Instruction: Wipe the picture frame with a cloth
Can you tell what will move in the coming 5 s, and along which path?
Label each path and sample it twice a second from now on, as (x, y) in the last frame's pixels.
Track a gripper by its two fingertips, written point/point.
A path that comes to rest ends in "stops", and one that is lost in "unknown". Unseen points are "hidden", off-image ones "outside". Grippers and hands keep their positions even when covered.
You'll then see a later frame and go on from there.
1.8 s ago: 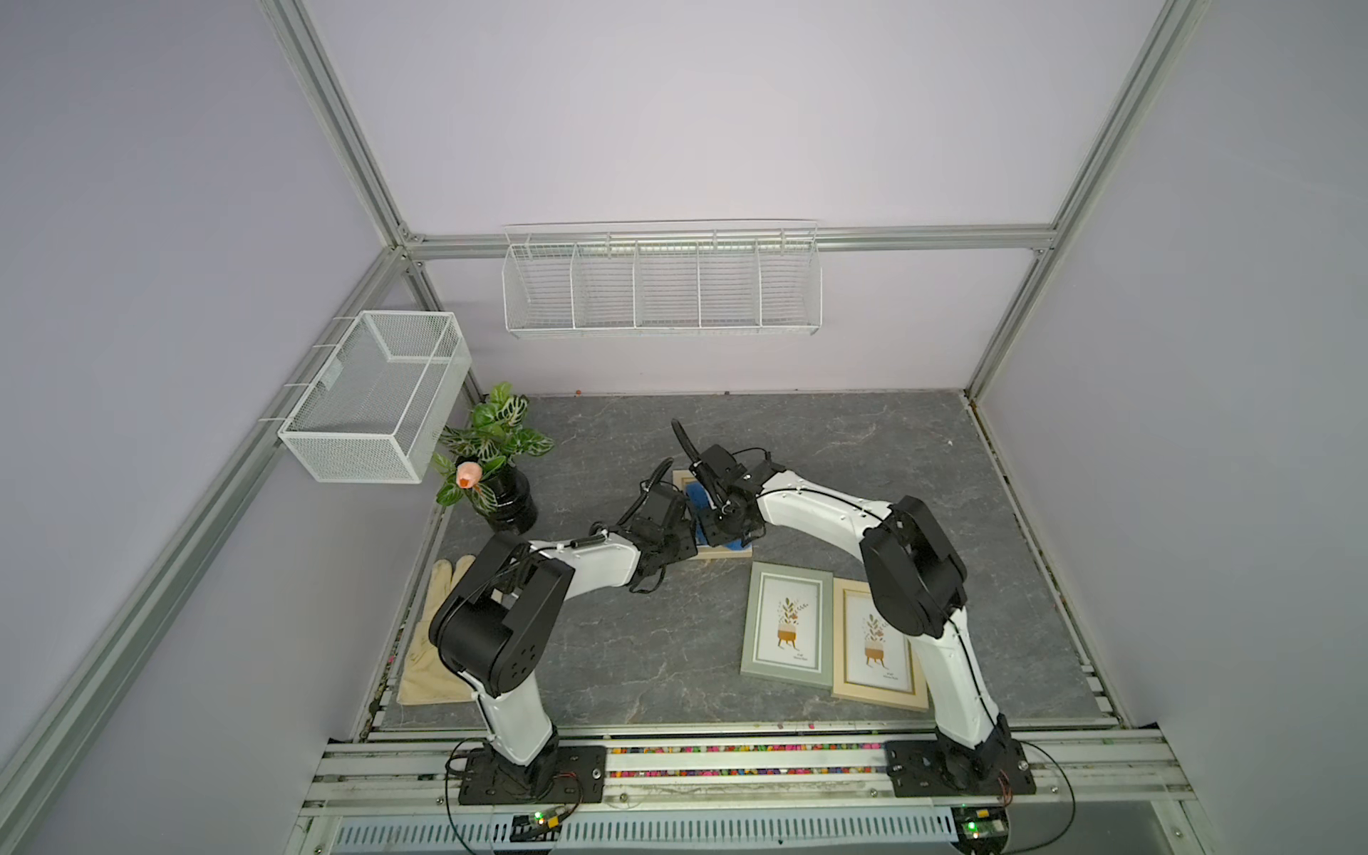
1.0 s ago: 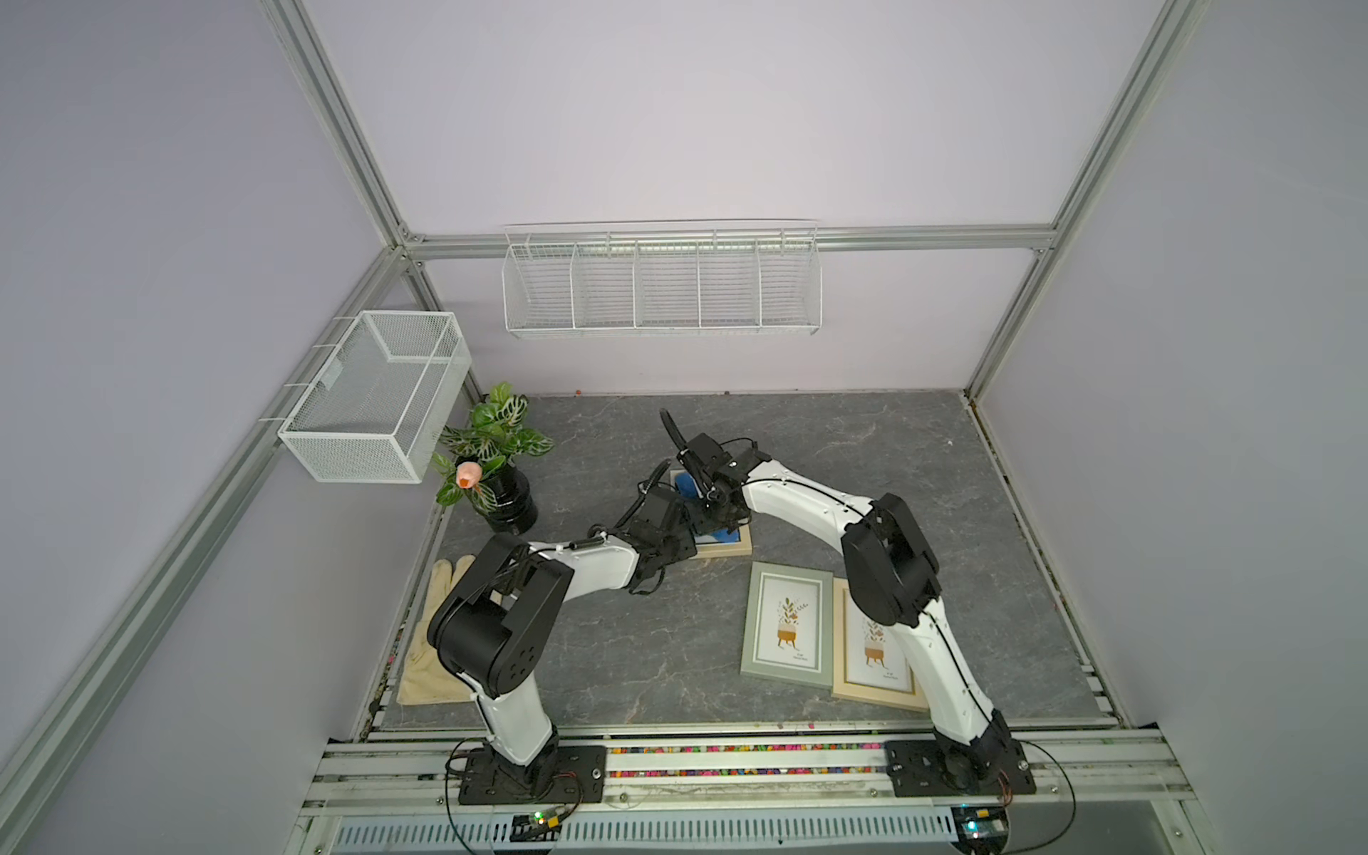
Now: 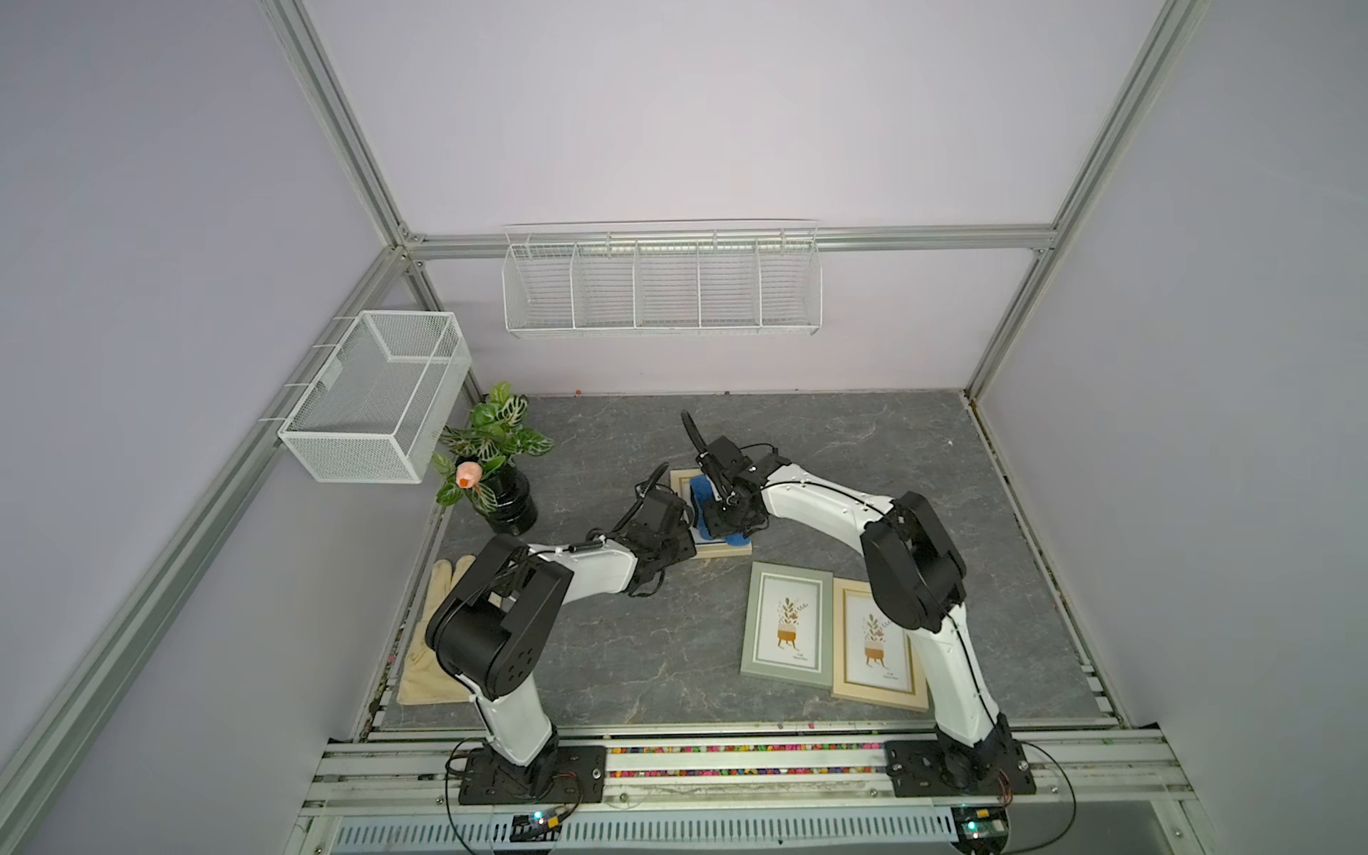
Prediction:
blue cloth: (714, 513) (703, 487) (705, 502) (712, 485) (719, 507) (717, 526) (687, 536) (673, 537) (640, 547) (607, 558) (609, 558)
robot's left gripper: (674, 544)/(685, 541) (674, 544)/(685, 540) (674, 544)/(685, 540) (672, 547)/(683, 543) (653, 562)/(673, 556) (633, 549)/(670, 538) (667, 545)/(697, 538) (683, 540)/(686, 540) (605, 535)/(610, 533) (589, 548)/(594, 546) (599, 543)/(604, 541)
robot's right gripper: (715, 524)/(719, 523) (699, 495)/(703, 495) (702, 510)/(707, 509) (713, 491)/(717, 490) (727, 507)/(731, 506) (719, 549)/(723, 547) (691, 560)/(694, 558) (682, 563)/(698, 549) (703, 530)/(735, 519) (718, 556)/(749, 548) (714, 551)/(739, 544)

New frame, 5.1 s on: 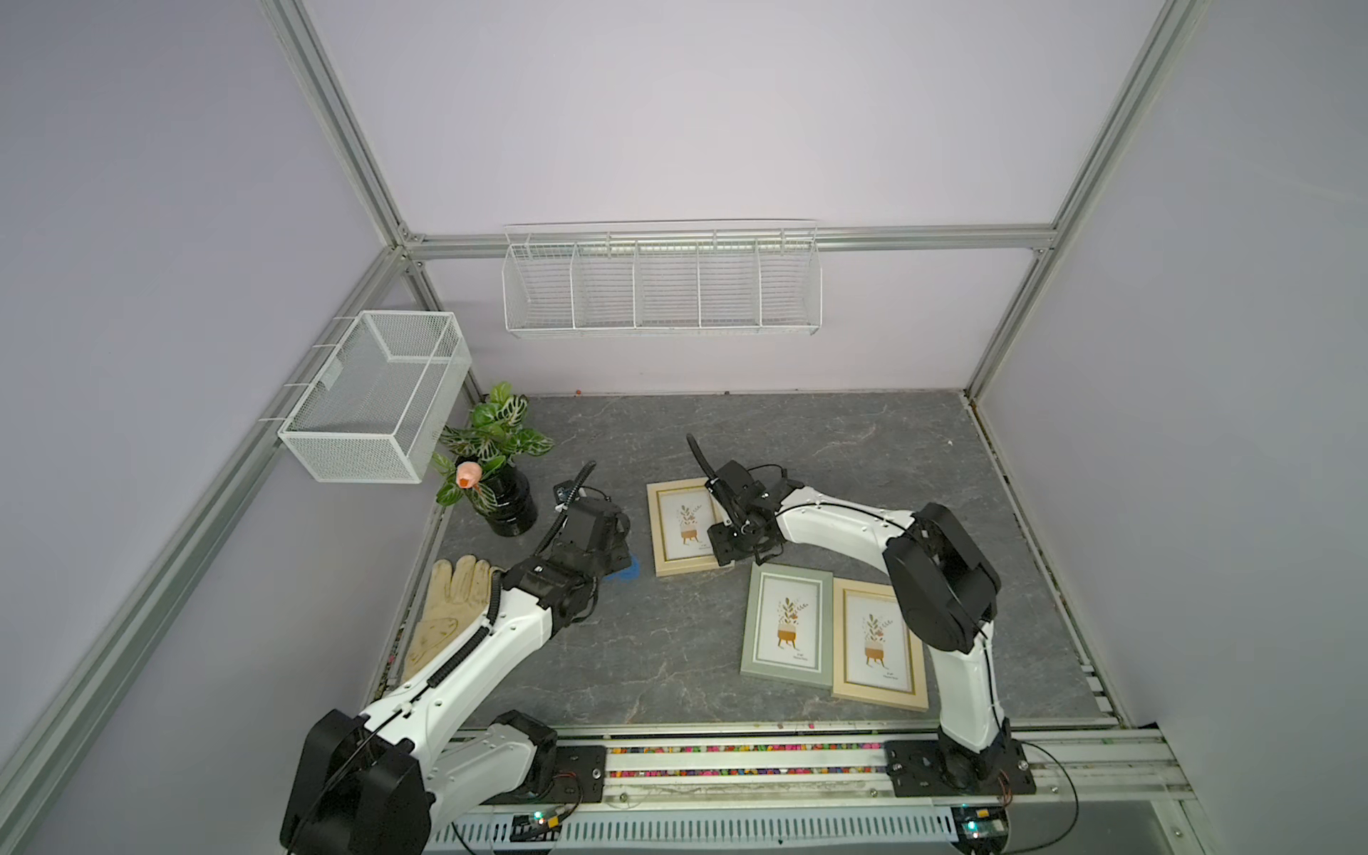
blue cloth: (611, 558) (613, 553) (621, 549) (636, 537) (655, 520) (665, 504) (668, 490) (675, 494) (682, 503) stops
robot's left gripper: (602, 540)/(607, 538) (605, 534)/(610, 532) (606, 534)/(611, 532) (646, 512)/(650, 510) (662, 503)/(666, 500) (682, 489)/(685, 487) (648, 470)/(652, 468) (672, 503)/(676, 501) (649, 504)/(654, 502) (662, 497)/(667, 494) (688, 493)/(693, 491)
robot's right gripper: (714, 550)/(739, 543) (708, 540)/(736, 533) (711, 546)/(731, 540) (702, 556)/(713, 552) (703, 558)/(714, 555) (703, 558)/(714, 556) (707, 561)/(718, 559) stops

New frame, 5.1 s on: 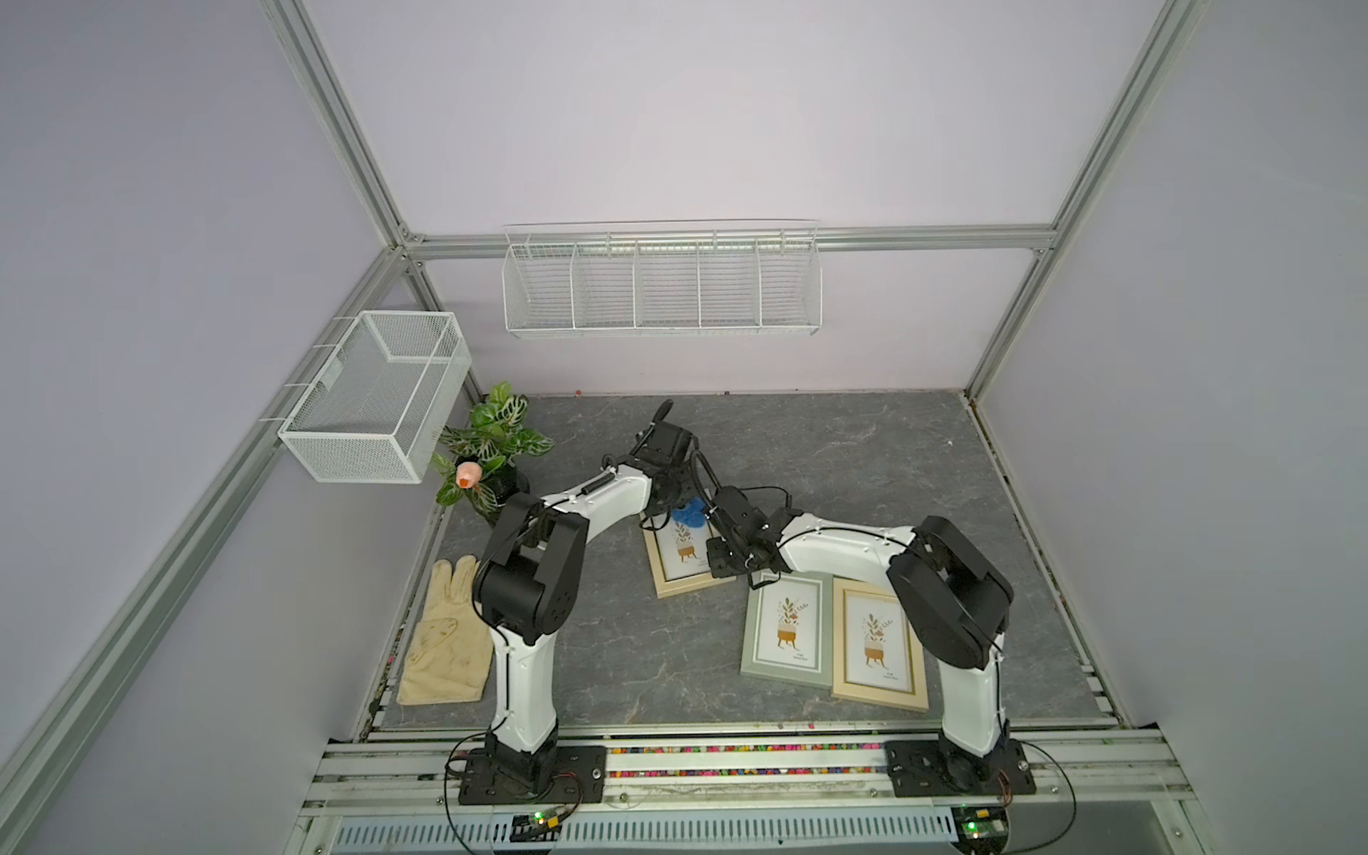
blue cloth: (684, 507) (695, 507) (671, 528) (667, 519) (680, 540) (675, 534) (678, 543) (682, 551) (686, 530) (689, 510) (690, 497)
robot's left gripper: (675, 494)/(679, 492) (692, 494)/(696, 492) (660, 520)/(664, 519) (655, 512)/(660, 510) (662, 545)/(667, 543) (669, 556)/(674, 554) (689, 553)/(693, 551) (669, 553)/(673, 551) (686, 509)/(690, 507) (693, 520)/(697, 518) (693, 509)/(697, 507)

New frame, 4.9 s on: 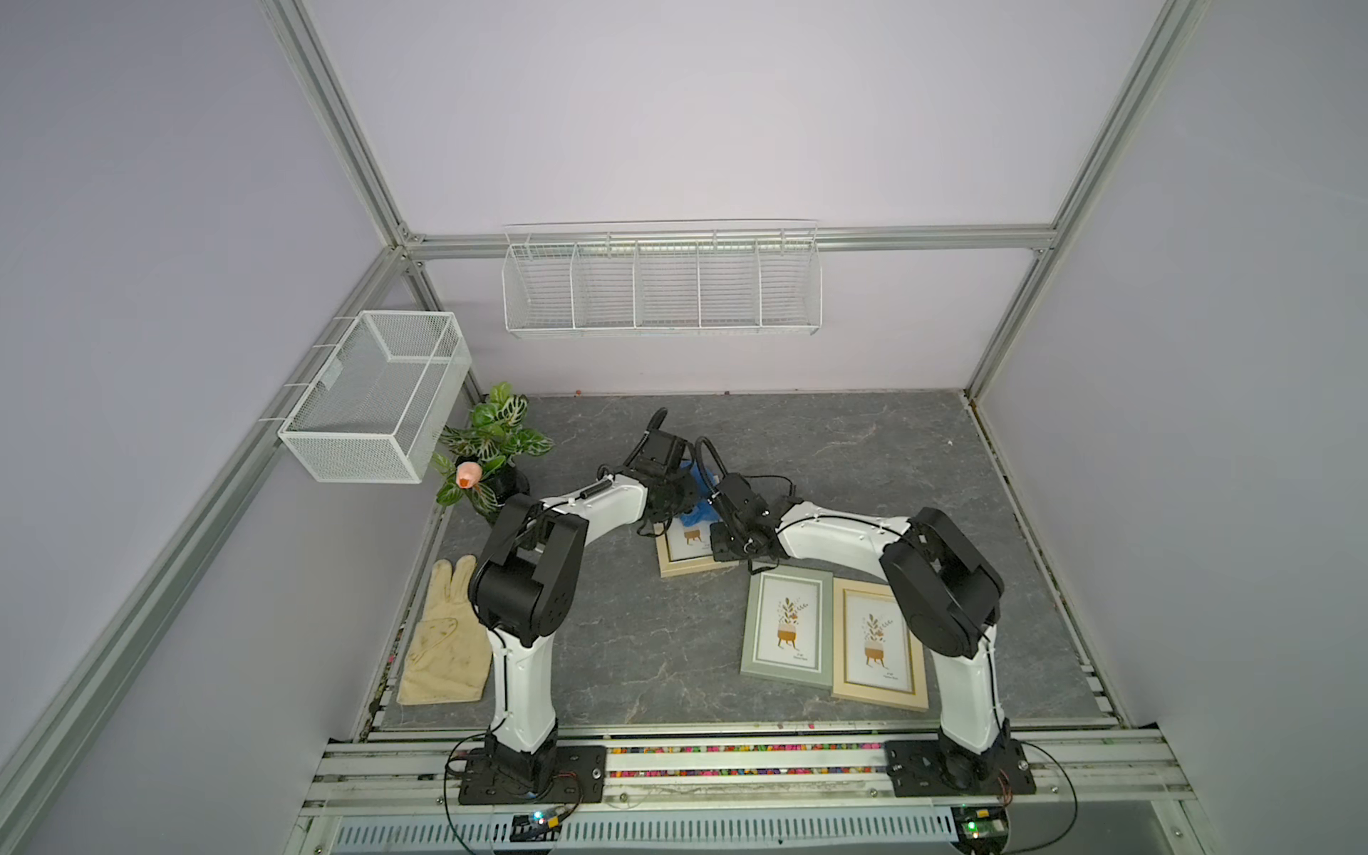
blue cloth: (690, 494) (690, 509) (690, 523) (690, 531) (688, 526) (686, 522) (690, 530) (690, 518) (690, 496) (696, 491) (701, 487)
robot's left gripper: (688, 501)/(692, 498) (695, 491)/(699, 489) (673, 512)/(677, 510) (669, 523)/(673, 521) (670, 548)/(675, 546) (673, 529)/(677, 527) (691, 540)/(695, 537) (667, 532)/(670, 529) (676, 507)/(681, 505) (693, 500)/(697, 498) (676, 497)/(680, 495)

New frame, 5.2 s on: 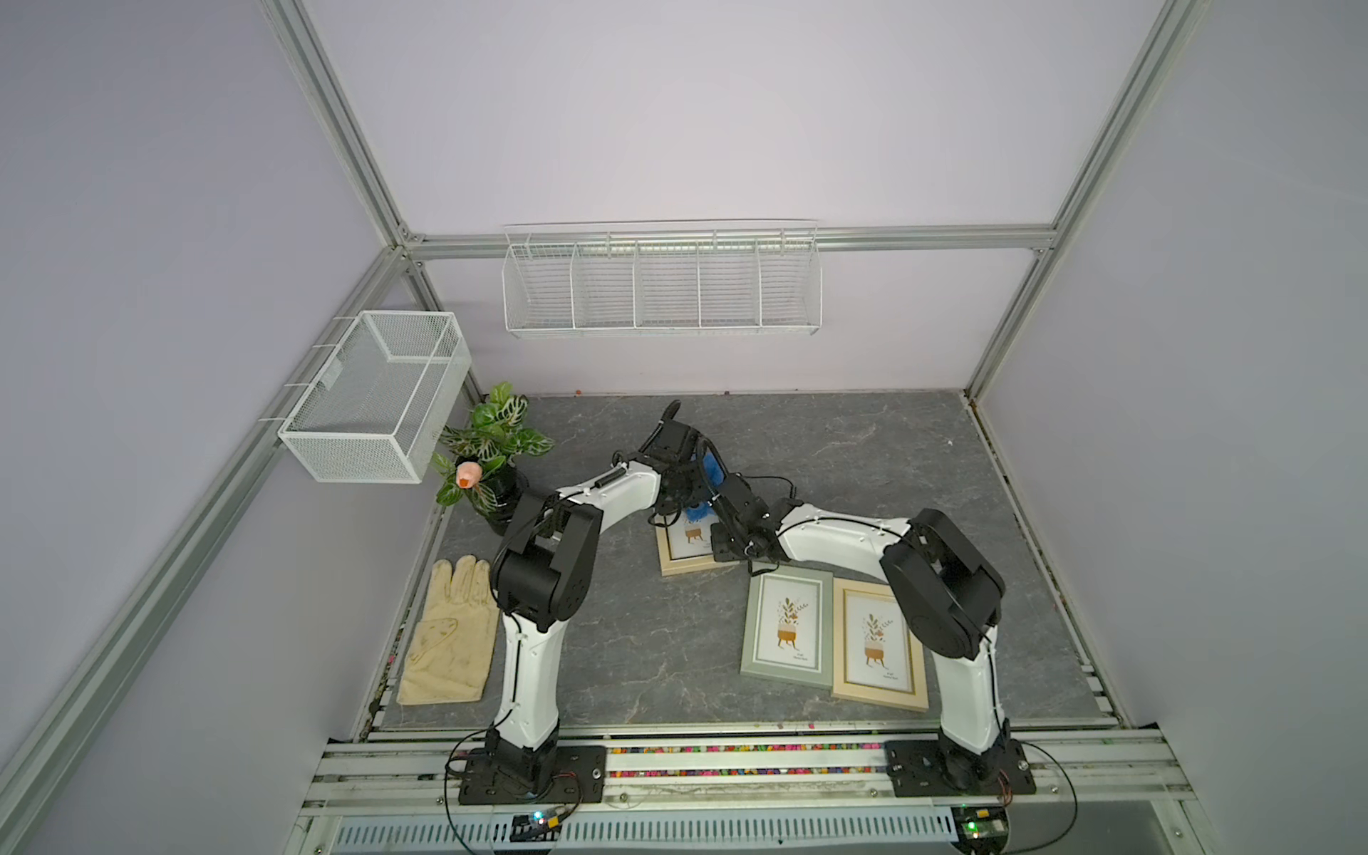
blue cloth: (703, 485) (698, 502) (693, 520) (695, 528) (705, 501) (705, 492) (704, 494) (701, 504) (701, 525) (708, 510) (693, 490)
robot's left gripper: (692, 495)/(696, 493) (675, 533)/(680, 531) (665, 506)/(669, 504) (683, 543)/(688, 541) (690, 507)/(694, 505) (706, 501)/(710, 499) (701, 497)/(705, 495) (682, 518)/(687, 516) (685, 536)/(689, 534) (700, 516)/(704, 514) (687, 501)/(691, 499)

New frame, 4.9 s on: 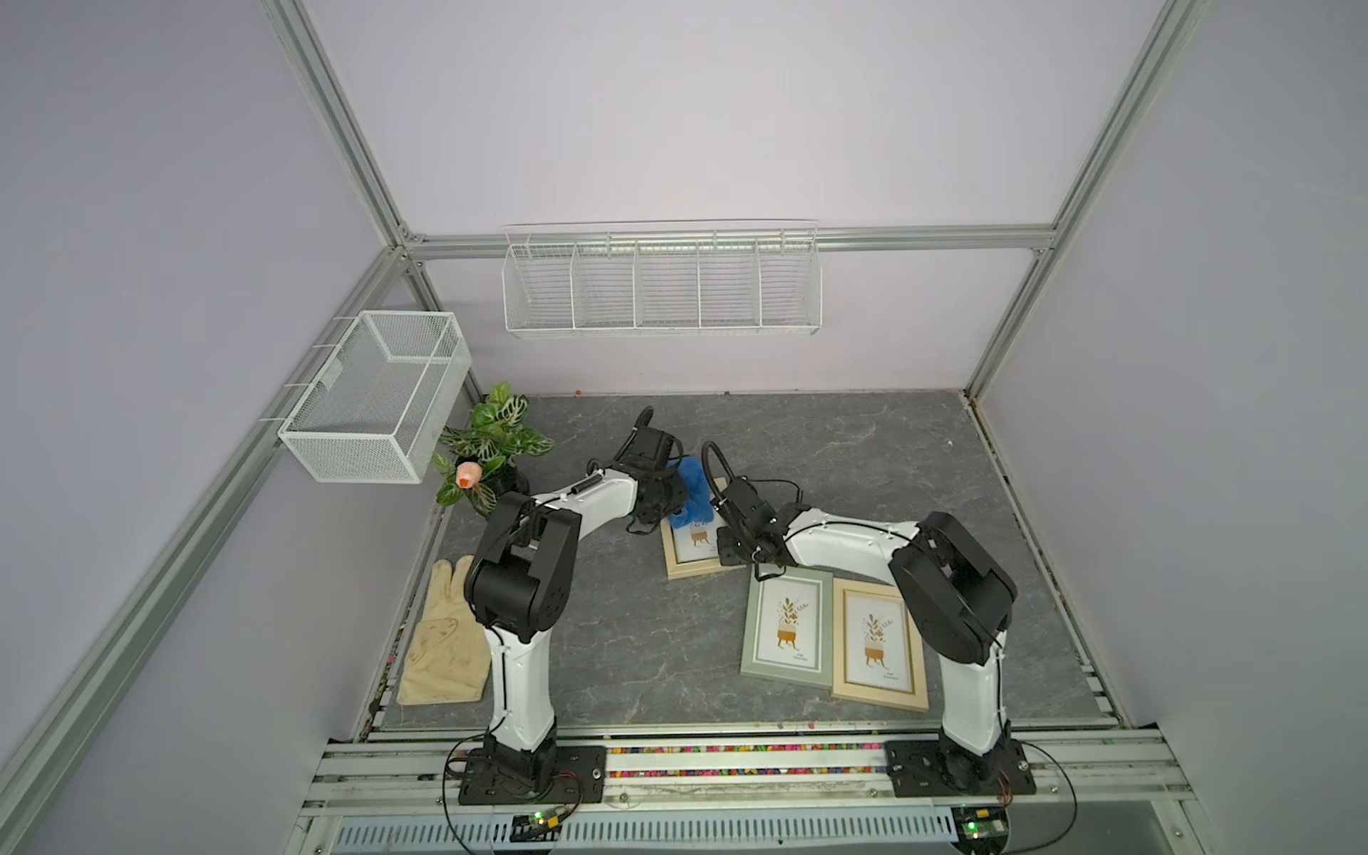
blue cloth: (690, 492) (703, 485) (688, 519) (682, 533) (694, 536) (677, 539) (644, 532) (628, 539) (631, 539) (669, 534) (703, 532)
light wooden picture frame: (699, 526) (705, 522) (701, 526) (697, 530) (702, 528) (700, 524) (696, 504) (684, 475) stops
robot's left gripper: (677, 503)/(681, 501) (690, 494)/(694, 492) (673, 530)/(677, 528) (671, 545)/(675, 543) (676, 533)/(680, 531) (650, 554)/(654, 551) (631, 532)/(636, 530) (621, 545)/(626, 543) (624, 546)/(628, 545) (661, 540)/(665, 539) (706, 538)/(710, 539)
robot's right gripper: (727, 545)/(738, 544) (732, 541)/(742, 541) (728, 544)/(739, 543) (725, 546)/(736, 544) (728, 544)/(738, 543) (728, 544)/(738, 543) (722, 526)/(732, 526) (706, 483)/(715, 483) (702, 495)/(741, 492) (723, 517)/(764, 512) (715, 549)/(747, 543)

